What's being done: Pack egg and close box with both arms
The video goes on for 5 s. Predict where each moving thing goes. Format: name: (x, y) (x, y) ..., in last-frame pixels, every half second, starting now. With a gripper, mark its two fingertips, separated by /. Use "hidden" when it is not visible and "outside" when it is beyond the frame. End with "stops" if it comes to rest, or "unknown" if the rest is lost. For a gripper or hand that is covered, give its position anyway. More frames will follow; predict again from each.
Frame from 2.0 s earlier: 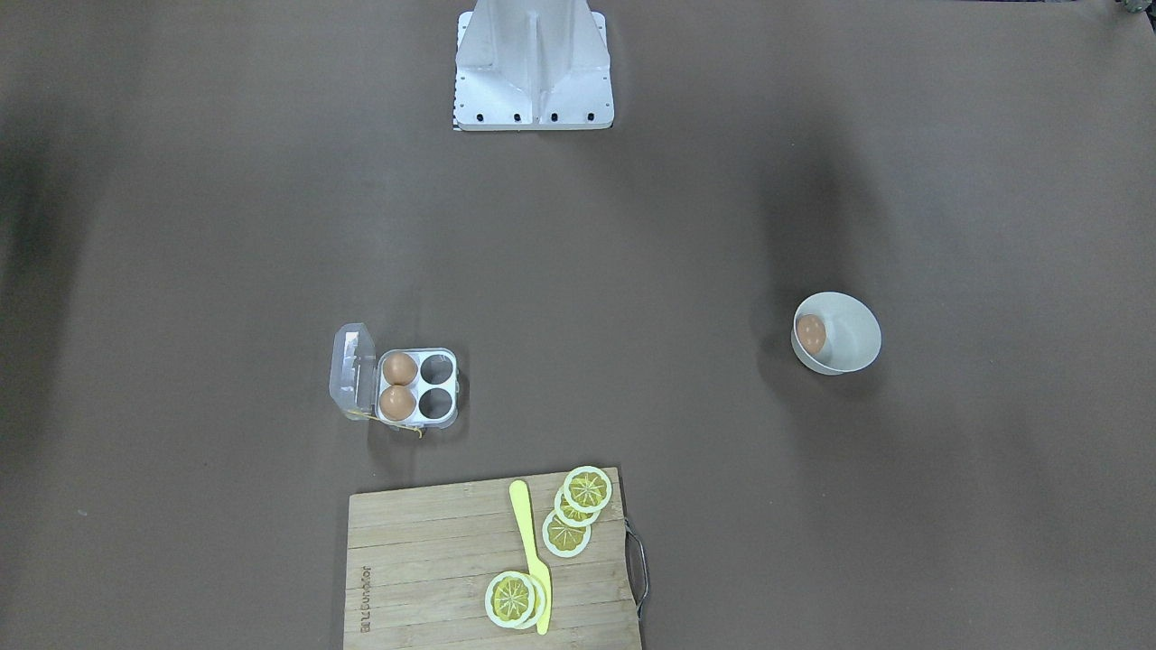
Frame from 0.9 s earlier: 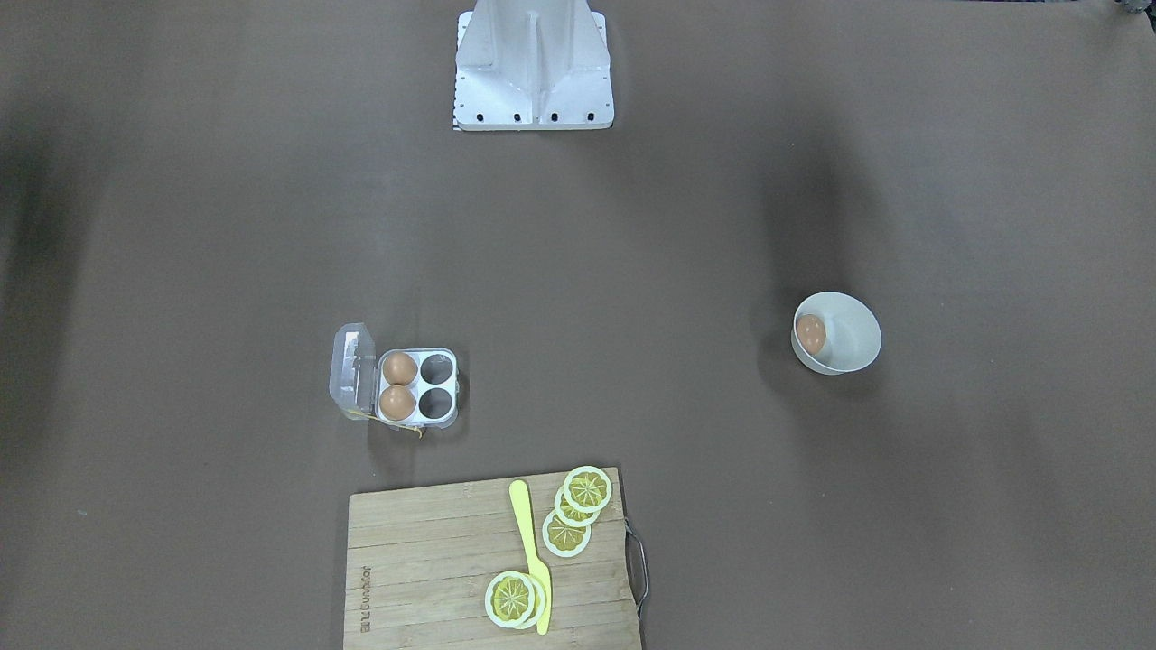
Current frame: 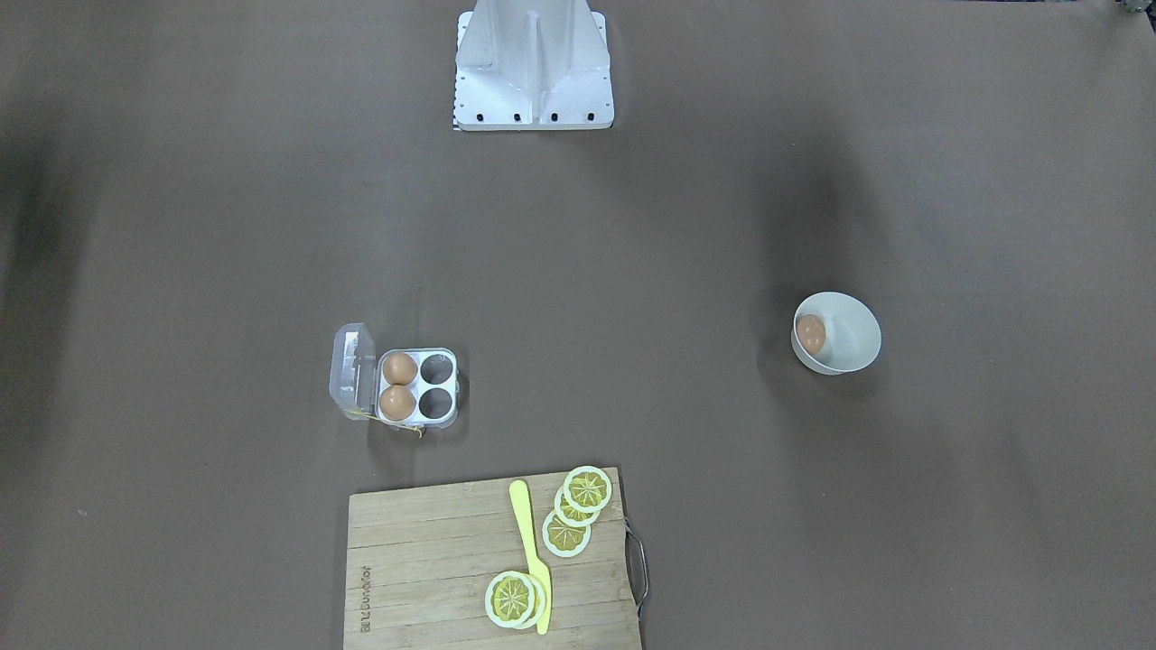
robot's left gripper: outside outside (1083, 279)/(1015, 275) (954, 307)/(891, 304) (885, 330)/(834, 325) (866, 330)/(822, 325) (858, 329)/(815, 324) (850, 330)/(808, 326) (845, 333)/(803, 329) (841, 335)/(799, 330) (836, 337)/(794, 332)

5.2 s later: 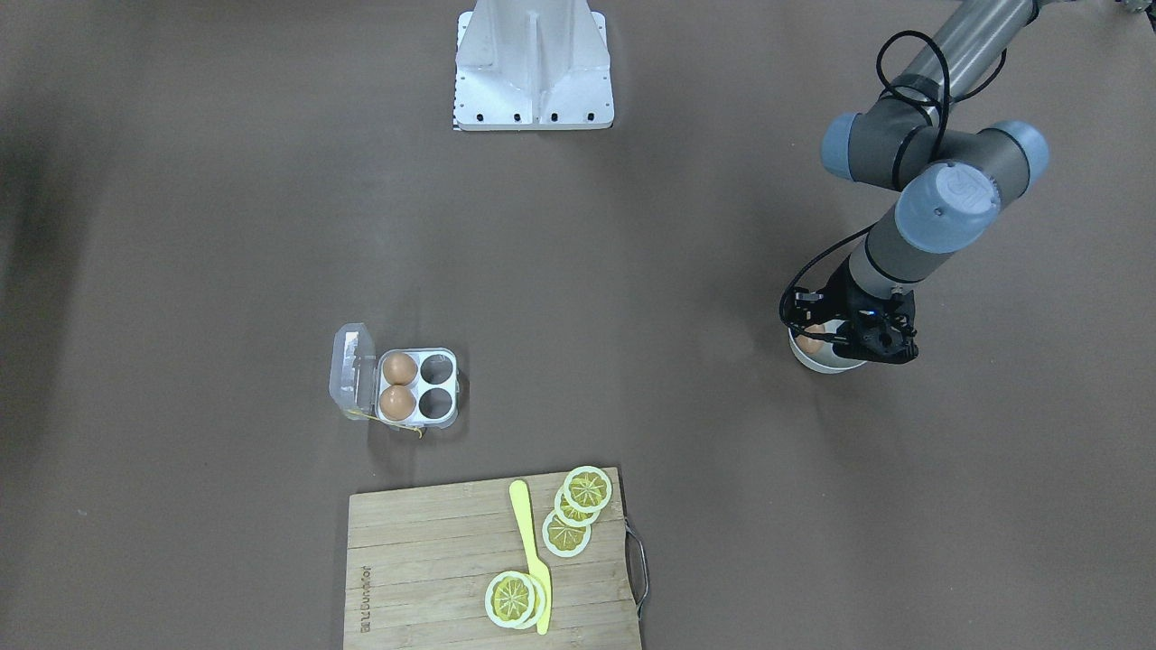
brown egg: (811, 334) (813, 336) (816, 337) (817, 337) (817, 337) (818, 336) (818, 336) (838, 333) (823, 327) (797, 320) (729, 317)
robot's left gripper: (835, 337)/(793, 332) (837, 338)/(795, 332) (838, 338)/(796, 333) (838, 337)/(796, 332) (836, 337)/(794, 332) (830, 337)/(794, 332) (827, 336)/(796, 332) (847, 335)/(816, 331) (866, 320)/(834, 316) (842, 320)/(808, 313) (737, 318)/(703, 310)

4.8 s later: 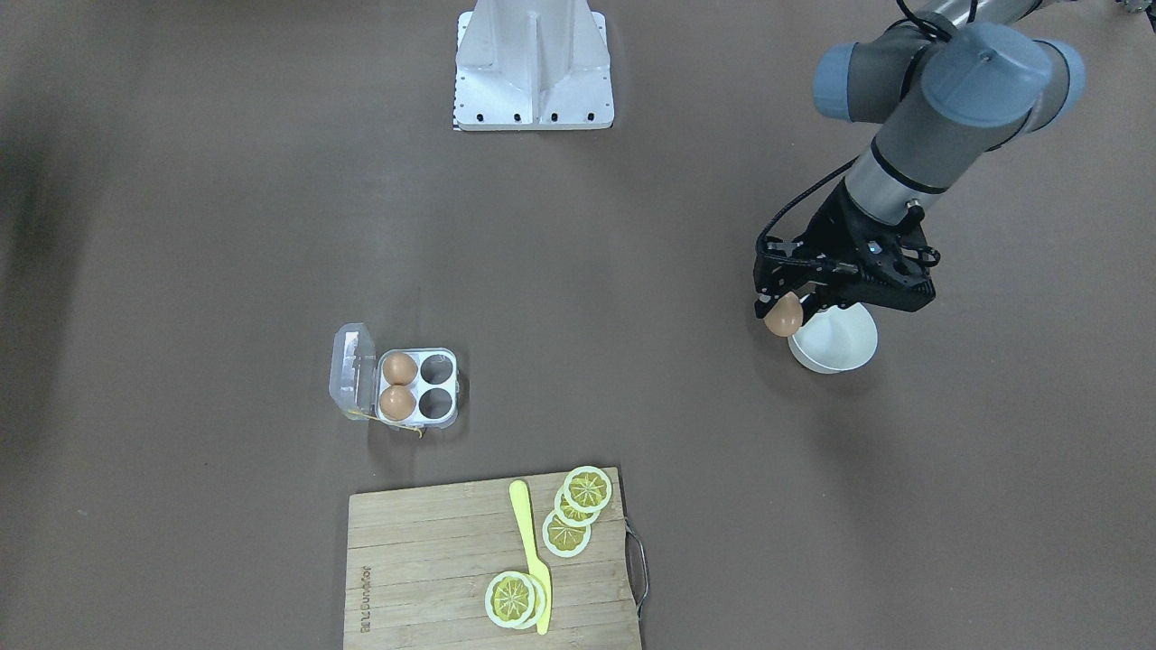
brown egg: (782, 316) (664, 318) (554, 324) (471, 339) (432, 358) (433, 379) (433, 394) (433, 404) stops
robot's left gripper: (796, 321)/(761, 314) (657, 317)/(623, 309) (566, 337)/(532, 327) (466, 349)/(431, 339) (443, 370)/(406, 362) (449, 386)/(413, 379) (455, 386)/(414, 378) (462, 373)/(393, 359) (492, 393)/(420, 377) (616, 392)/(545, 377) (716, 360)/(646, 344)
robot's right gripper: outside outside outside outside outside outside outside outside outside outside (106, 362)/(47, 366)

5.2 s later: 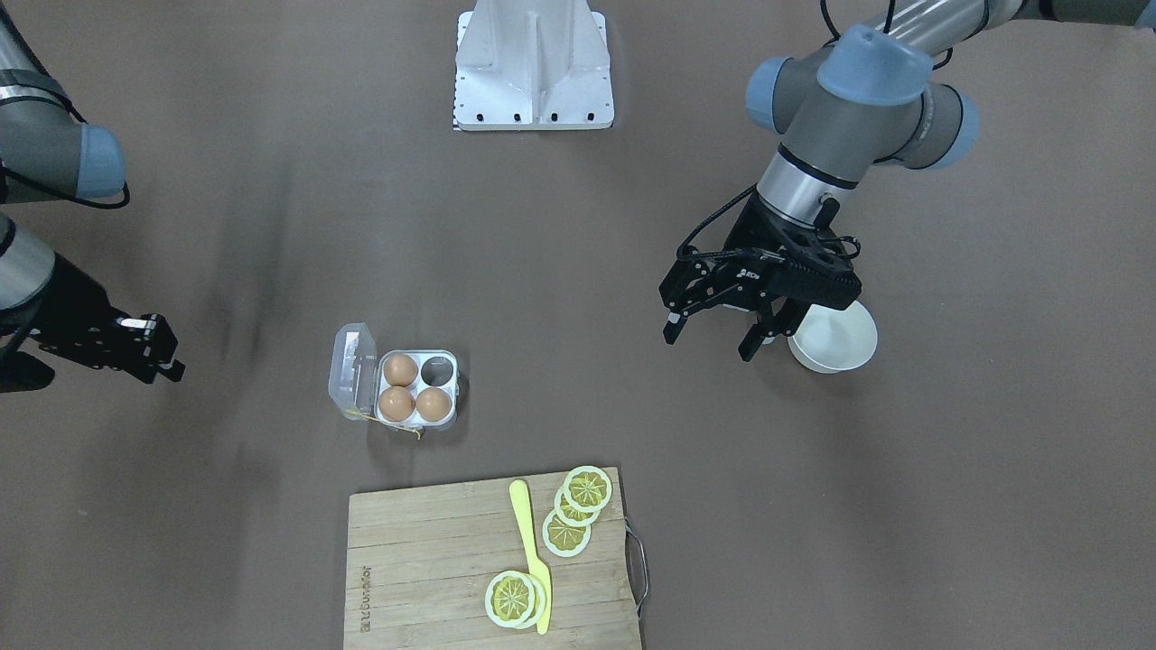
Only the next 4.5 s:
clear plastic egg box lid: (352, 370) (352, 370) (359, 372) (386, 379) (412, 386) stops
robot's left gripper: (737, 358)/(668, 341) (762, 356)/(693, 340) (776, 358)/(707, 344) (806, 360)/(738, 346) (853, 357)/(785, 347) (1022, 342)/(949, 331) outside/(1133, 293) outside outside outside
robot's right gripper: (176, 373)/(140, 375) (264, 371)/(264, 371) (328, 375)/(328, 375) (436, 369)/(436, 369) (511, 348)/(486, 350) (378, 351)/(307, 353) (103, 355)/(4, 368) outside outside outside

